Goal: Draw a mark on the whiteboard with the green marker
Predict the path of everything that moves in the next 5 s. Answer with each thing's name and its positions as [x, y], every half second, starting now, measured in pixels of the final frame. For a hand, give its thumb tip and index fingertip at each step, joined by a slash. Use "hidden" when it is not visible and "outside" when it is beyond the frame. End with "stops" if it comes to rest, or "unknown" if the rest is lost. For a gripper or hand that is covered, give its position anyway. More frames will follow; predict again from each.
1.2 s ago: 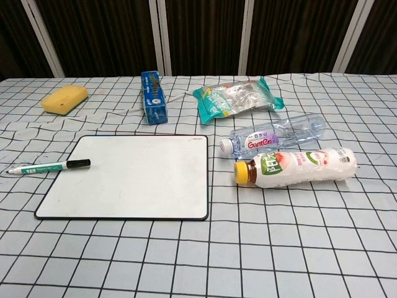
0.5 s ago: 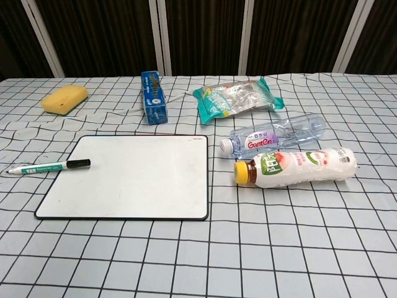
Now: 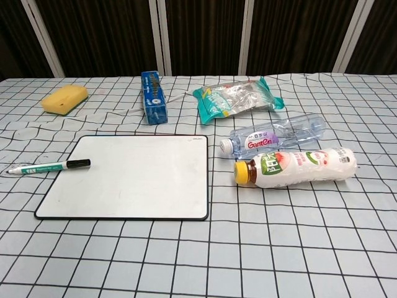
green marker with black cap: [50, 167] [50, 167] [50, 167] [51, 165] [69, 144] [112, 121] [158, 129] [169, 137] [145, 131] [138, 112] [161, 126]
robot hand with orange thumb: outside [16, 165]/[22, 147] [48, 171]/[52, 156] [56, 170]/[59, 159] [72, 151]/[73, 140] [113, 129]/[110, 117] [160, 135]/[156, 124] [171, 143]/[169, 131] [147, 136]/[146, 125] [140, 118]/[138, 106] [164, 132]/[161, 120]

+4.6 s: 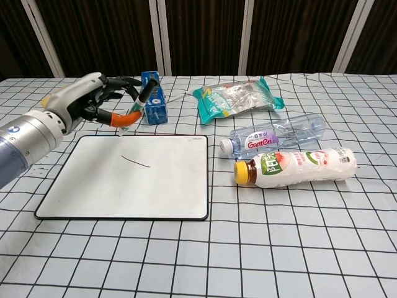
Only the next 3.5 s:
green marker with black cap: [138, 107] [167, 131] [173, 149] [144, 154] [106, 138] [64, 134] [48, 158] [57, 161]
robot hand with orange thumb: [140, 114]/[138, 101] [169, 137]/[167, 125] [176, 155]/[174, 143] [145, 162]/[145, 148] [108, 146]/[108, 132] [67, 142]/[68, 128] [42, 162]/[48, 142] [19, 160]/[19, 133]

